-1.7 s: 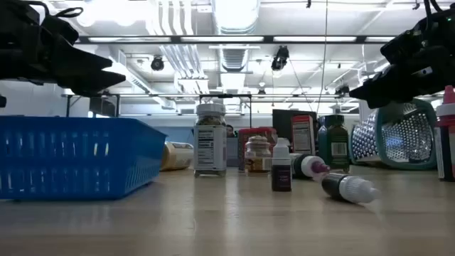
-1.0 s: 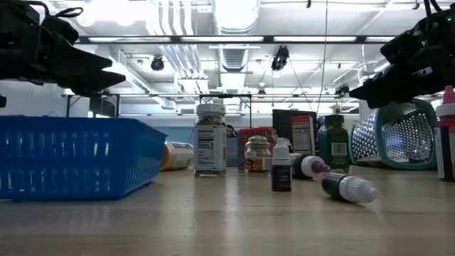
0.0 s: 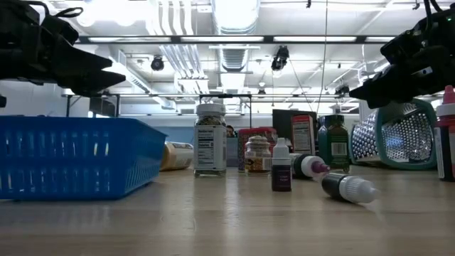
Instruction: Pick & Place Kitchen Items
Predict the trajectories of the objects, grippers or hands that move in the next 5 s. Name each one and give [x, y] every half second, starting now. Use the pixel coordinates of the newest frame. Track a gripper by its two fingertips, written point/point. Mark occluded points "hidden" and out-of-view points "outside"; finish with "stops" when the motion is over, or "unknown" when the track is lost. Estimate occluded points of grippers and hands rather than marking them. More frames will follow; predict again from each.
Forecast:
robot's right gripper: [349, 94]/[349, 94] [349, 93]/[349, 93] [350, 21]/[350, 21] [339, 27]/[339, 27] [323, 47]/[323, 47] [323, 42]/[323, 42] [315, 12]/[315, 14] [304, 25]/[302, 28] [293, 27]/[290, 32] [286, 17]/[285, 22] [284, 22]/[283, 27]

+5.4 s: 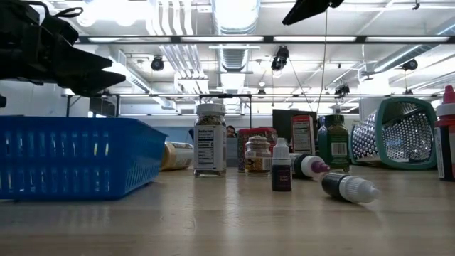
robot's right gripper: [286, 26]/[282, 25] [294, 40]/[289, 34] [292, 55]/[288, 52] [282, 55]/[279, 54] [279, 62]/[274, 65] [281, 68]/[276, 69] [278, 66]/[276, 67] [280, 65]/[275, 67] [291, 71]/[284, 73] [289, 69]/[284, 74] [291, 71]/[275, 72]

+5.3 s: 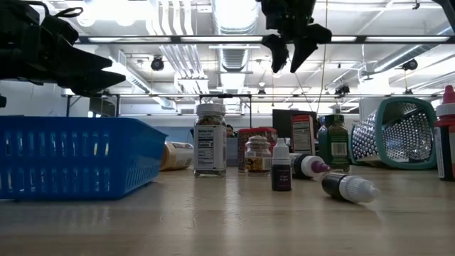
robot's right gripper: [291, 74]/[275, 74] [302, 88]/[283, 88] [306, 91]/[284, 91] [310, 97]/[288, 98] [310, 110]/[290, 110] [312, 110]/[288, 111] [313, 123]/[290, 122] [312, 136]/[292, 134] [316, 142]/[298, 141] [310, 142]/[295, 141] [308, 142]/[295, 140]

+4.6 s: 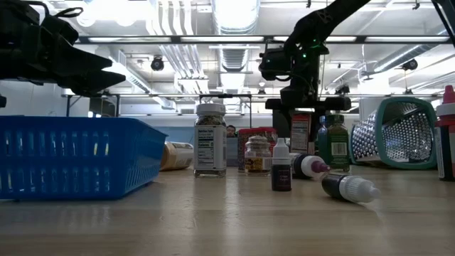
small red cereal box: [301, 139] [301, 139] [300, 139] [300, 138] [292, 120] [289, 116] [289, 116] [289, 115] [271, 93] [269, 83] [269, 82]
robot's left gripper: [125, 90]/[112, 78] [125, 90]/[112, 79] [125, 90]/[112, 79] [125, 90]/[112, 78] [125, 90]/[112, 78] [125, 90]/[112, 78] [126, 86]/[113, 74] [127, 52]/[117, 29] [127, 55]/[118, 29] [129, 52]/[119, 25] [166, 40]/[164, 24]
robot's right gripper: [309, 142]/[295, 141] [308, 142]/[295, 140] [306, 142]/[296, 140] [305, 139]/[295, 137] [293, 119]/[286, 118] [291, 116]/[285, 115] [292, 116]/[285, 115] [291, 115]/[285, 114] [270, 90]/[267, 91] [269, 82]/[266, 84] [268, 82]/[266, 84]

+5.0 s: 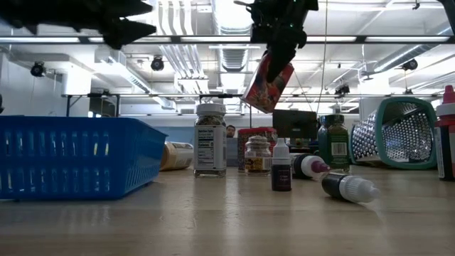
small red cereal box: [269, 82] [266, 80] [264, 77] [262, 75] stops
robot's left gripper: [166, 40]/[164, 24] [208, 38]/[209, 28] [230, 44]/[236, 34] [233, 53]/[241, 43] [236, 64]/[245, 57] [248, 64]/[257, 55] [251, 64]/[260, 56] [253, 59]/[262, 50] stops
robot's right gripper: [268, 82]/[266, 84] [265, 76]/[261, 79] [264, 75]/[260, 78] [262, 73]/[258, 76] [260, 72]/[257, 75] [260, 71]/[256, 75] stops

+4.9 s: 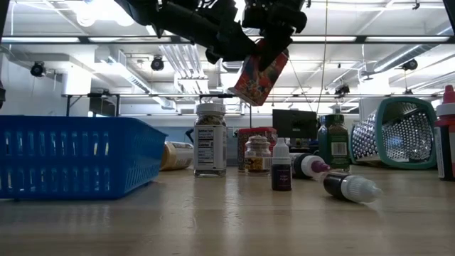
small red cereal box: [261, 73] [264, 72] [258, 68] [234, 63] [197, 65] [169, 63] [149, 73] [135, 94] [125, 109] [117, 121] [106, 133]
robot's left gripper: [255, 57]/[260, 52] [253, 61]/[258, 57] [251, 59]/[256, 54] [222, 51]/[227, 49] [187, 54]/[194, 54] [159, 51]/[168, 51] [138, 62]/[148, 62] [126, 79]/[138, 80] [115, 90]/[127, 91] [108, 101]/[120, 103] [97, 110]/[110, 113]
robot's right gripper: [261, 68]/[256, 74] [271, 64]/[265, 73] [276, 56]/[272, 64] [283, 54]/[281, 61] [283, 73]/[282, 78] [275, 86]/[276, 89] [268, 85]/[268, 85] stops

